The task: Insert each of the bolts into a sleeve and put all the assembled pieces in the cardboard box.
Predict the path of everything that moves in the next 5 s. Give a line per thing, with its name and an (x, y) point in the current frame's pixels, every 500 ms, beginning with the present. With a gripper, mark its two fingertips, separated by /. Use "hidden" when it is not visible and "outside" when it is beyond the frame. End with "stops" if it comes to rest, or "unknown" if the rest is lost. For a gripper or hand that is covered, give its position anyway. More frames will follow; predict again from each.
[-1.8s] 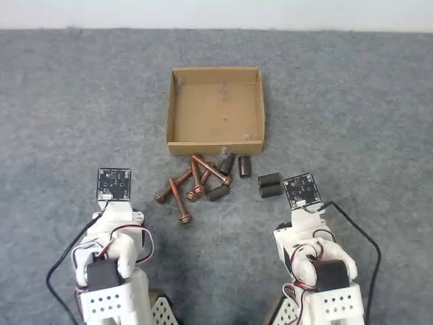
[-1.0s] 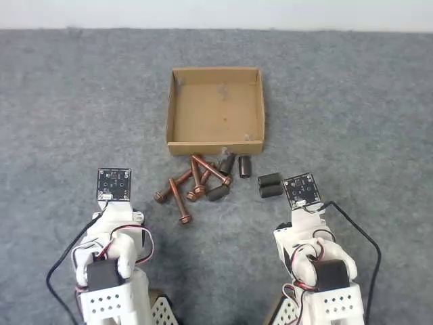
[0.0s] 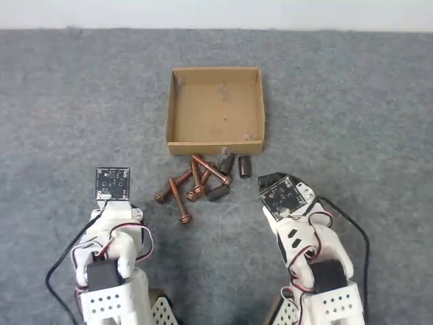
left gripper: (124, 208)/(130, 208) (124, 208)/(130, 208) (124, 208)/(130, 208) (124, 208)/(130, 208) (124, 208)/(130, 208) (124, 208)/(130, 208) (124, 208)/(130, 208) (124, 208)/(130, 208) (121, 198)/(128, 198) (118, 186)/(125, 186) (114, 174)/(122, 174)
right gripper: (271, 182)/(279, 175) (274, 202)/(283, 191) (271, 200)/(279, 185) (269, 195)/(274, 178) (268, 187)/(271, 172) (272, 182)/(276, 169) (282, 175)/(290, 167) (292, 169)/(304, 164) (297, 167)/(310, 164) (301, 167)/(313, 164) (304, 167)/(317, 165)

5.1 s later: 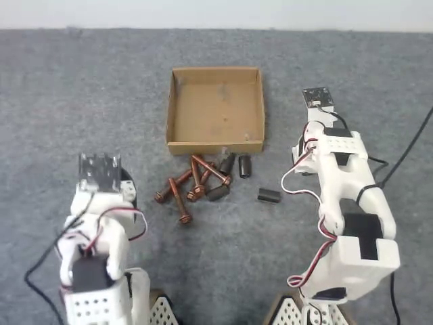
copper bolt: (180, 201) (180, 201) (180, 201) (173, 205) (171, 206) hidden hidden hidden (181, 202) hidden hidden
left gripper: (114, 171)/(121, 171) (144, 184)/(154, 186) (155, 197)/(168, 200) (152, 198)/(166, 201) (152, 201)/(168, 206) (157, 206)/(174, 209) (163, 211)/(180, 211) (167, 212)/(184, 211) (171, 212)/(186, 210) (174, 211)/(187, 211) (176, 206)/(186, 215)

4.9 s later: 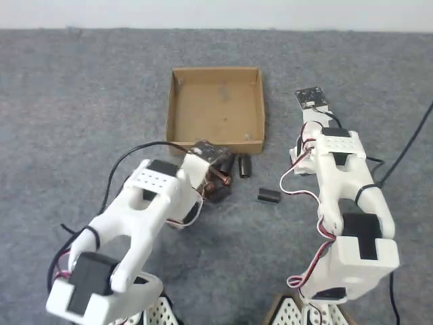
copper bolt: hidden hidden (186, 223) hidden hidden hidden hidden (166, 209) (167, 206) (169, 202) (170, 199)
copper bolt: (204, 186) (205, 192) (207, 199) hidden (206, 200) stops
left gripper: (176, 206)/(186, 214) (176, 209)/(186, 218) (177, 212)/(187, 223) (183, 219)/(190, 230) (176, 216)/(185, 226) (165, 211)/(175, 218) (157, 208)/(168, 214) (149, 206)/(161, 210) (148, 205)/(161, 207) (151, 205)/(164, 205) (153, 204)/(167, 203)

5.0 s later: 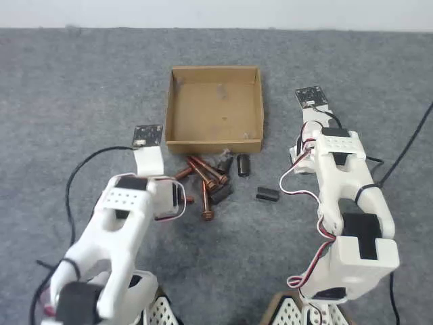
copper bolt: (170, 199) (152, 196) (151, 194) (150, 192) (151, 189) (152, 187) (150, 187) (146, 188) (142, 190) stops
copper bolt: (173, 180) (173, 178) (172, 178) (172, 178) (173, 177) (175, 176) (175, 175) (171, 176) (165, 178) stops
left gripper: (153, 204)/(167, 203) (143, 195)/(158, 192) (139, 195)/(154, 192) (133, 193)/(149, 189) (133, 186)/(148, 181) (139, 181)/(155, 177) (140, 183)/(157, 179) (135, 184)/(152, 179) (127, 185)/(144, 178) stops

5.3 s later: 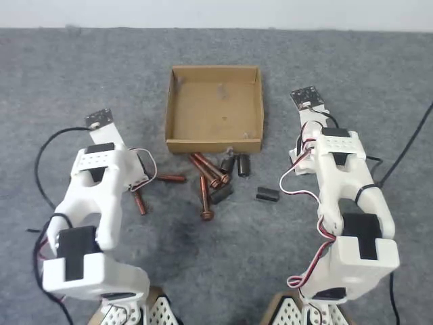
copper bolt: (137, 192) (141, 190) (140, 189) (140, 189) (138, 192) (137, 193) (137, 193) (137, 192) (137, 192) (137, 192) (134, 181)
black sleeve: hidden hidden hidden hidden hidden hidden hidden (256, 100) (226, 138) (219, 160) (216, 170)
left gripper: (126, 182)/(143, 176) (134, 180)/(150, 177) (133, 178)/(145, 175) (134, 179)/(144, 177) (132, 182)/(142, 181) (131, 183)/(141, 182) (131, 183)/(141, 182) (131, 183)/(141, 181) (131, 183)/(141, 181) (131, 183)/(141, 181) (128, 171)/(138, 170)
right gripper: (302, 168)/(315, 165) (302, 168)/(315, 165) (302, 168)/(315, 165) (301, 163)/(314, 160) (298, 152)/(311, 148) (286, 133)/(299, 130) (269, 109)/(283, 107) (249, 99)/(263, 95) (219, 138)/(233, 132) (212, 161)/(227, 154) (210, 170)/(224, 163)

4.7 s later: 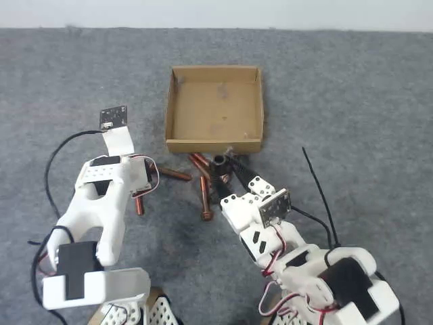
copper bolt: (137, 192) (132, 173) (129, 108) (138, 96) (174, 114) (196, 127) (197, 131) (202, 133) (199, 141) (198, 142) (201, 146)
black sleeve: (219, 165) (214, 173) stops
left gripper: (131, 183)/(141, 181) (125, 164)/(135, 162) (121, 100)/(133, 98) (130, 89)/(142, 87) (168, 107)/(179, 107) (191, 120)/(201, 120) (191, 124)/(202, 125) (196, 125)/(207, 127) (193, 134)/(204, 135) (192, 135)/(203, 136) (195, 139)/(206, 141)
right gripper: (212, 166)/(227, 158) (208, 173)/(222, 166) stops

